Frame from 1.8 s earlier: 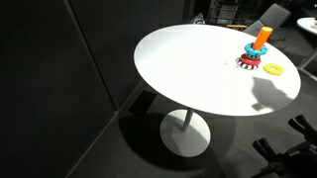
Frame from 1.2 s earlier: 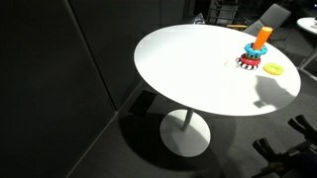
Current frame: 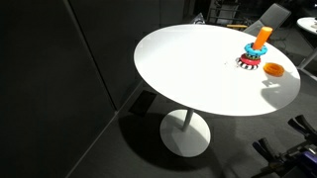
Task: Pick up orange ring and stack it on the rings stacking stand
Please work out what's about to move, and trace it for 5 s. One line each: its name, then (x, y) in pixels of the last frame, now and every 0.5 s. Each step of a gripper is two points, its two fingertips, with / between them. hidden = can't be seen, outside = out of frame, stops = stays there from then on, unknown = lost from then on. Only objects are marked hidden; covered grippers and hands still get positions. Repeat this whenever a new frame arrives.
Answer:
gripper: outside outside/(313, 40) outside/(313, 40) outside/(307, 44) (306, 47)/(293, 52) (292, 49)/(282, 55) (283, 54)/(273, 59) (279, 58)/(269, 62) (275, 62)/(266, 67) (271, 66)/(263, 72) (271, 66)/(262, 72)

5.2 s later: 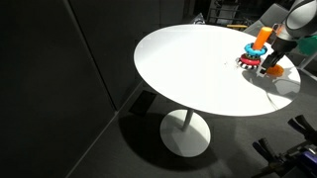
orange ring: (273, 69) (276, 66) (278, 63) (281, 59) (284, 46) (286, 34) (282, 28) (279, 22) (276, 20) (274, 22) (273, 24)
gripper: (271, 67)/(262, 73) (272, 69)/(263, 74) (269, 72)/(266, 74) (278, 62)/(275, 64) (283, 48)/(280, 50) (283, 35)/(280, 37) (280, 25)/(277, 26) (277, 20)/(274, 21) (272, 23)/(269, 24) (269, 27)/(266, 28) (269, 27)/(266, 28)

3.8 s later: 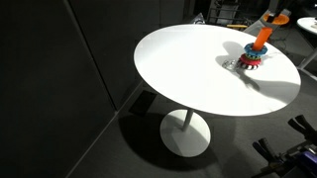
orange ring: (276, 19) (275, 21) (273, 23) (272, 25) (272, 25) (273, 25) (273, 26) (272, 26) (271, 26) (270, 26) (267, 31)
gripper: (273, 21)/(270, 22) (270, 26)/(267, 27) (269, 27)/(266, 28) (269, 27)/(266, 28) (268, 28)/(264, 29) stops

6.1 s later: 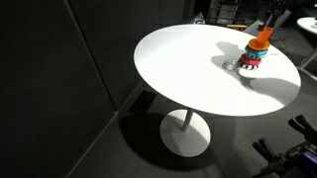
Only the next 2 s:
gripper: (271, 27)/(261, 30) (276, 26)/(262, 31) (279, 27)/(266, 32) (285, 27)/(272, 32) (295, 26)/(280, 31)

